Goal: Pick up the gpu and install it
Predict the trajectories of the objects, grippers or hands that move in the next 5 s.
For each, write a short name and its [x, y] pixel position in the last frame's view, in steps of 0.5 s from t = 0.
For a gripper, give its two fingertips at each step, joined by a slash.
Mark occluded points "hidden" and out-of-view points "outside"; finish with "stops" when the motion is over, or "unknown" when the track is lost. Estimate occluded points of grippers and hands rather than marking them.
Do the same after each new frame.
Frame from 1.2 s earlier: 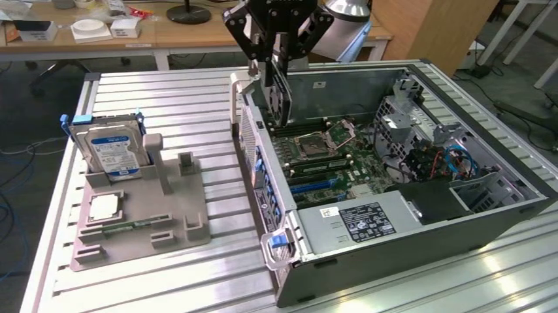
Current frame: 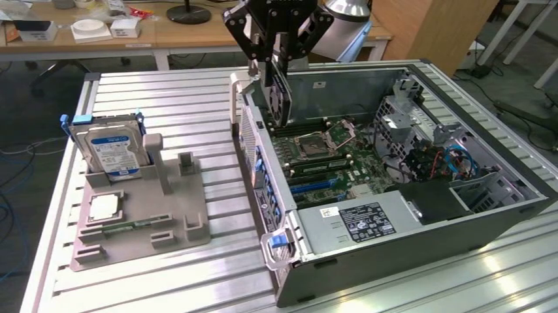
graphics card: [275, 89] [277, 89] [278, 89] [280, 89] [282, 90] [286, 90] [290, 90] [295, 91] [301, 91] [306, 91] [311, 91]
gripper: [278, 86]/[266, 87] [280, 85]/[269, 87] [282, 86]/[271, 87] [284, 87]/[273, 88] [285, 88]/[274, 89] [286, 88]/[275, 89] [290, 88]/[279, 89] [297, 88]/[286, 89] [302, 89]/[292, 90] [306, 90]/[296, 91] [310, 90]/[300, 91]

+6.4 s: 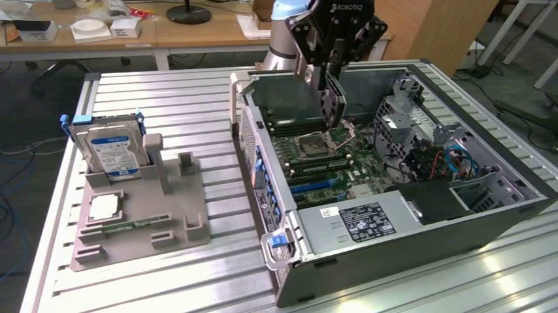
graphics card: [328, 90] [332, 90] [335, 90] [339, 90] [343, 89] [348, 88] [353, 88] [357, 87] [362, 87] [366, 87] [367, 87]
gripper: [327, 89]/[316, 90] [331, 89]/[321, 90] [335, 89]/[324, 89] [338, 88]/[328, 89] [343, 88]/[333, 89] [347, 88]/[337, 88] [352, 87]/[342, 88] [357, 87]/[347, 88] [361, 86]/[352, 87] [364, 86]/[355, 87] [370, 86]/[360, 87]

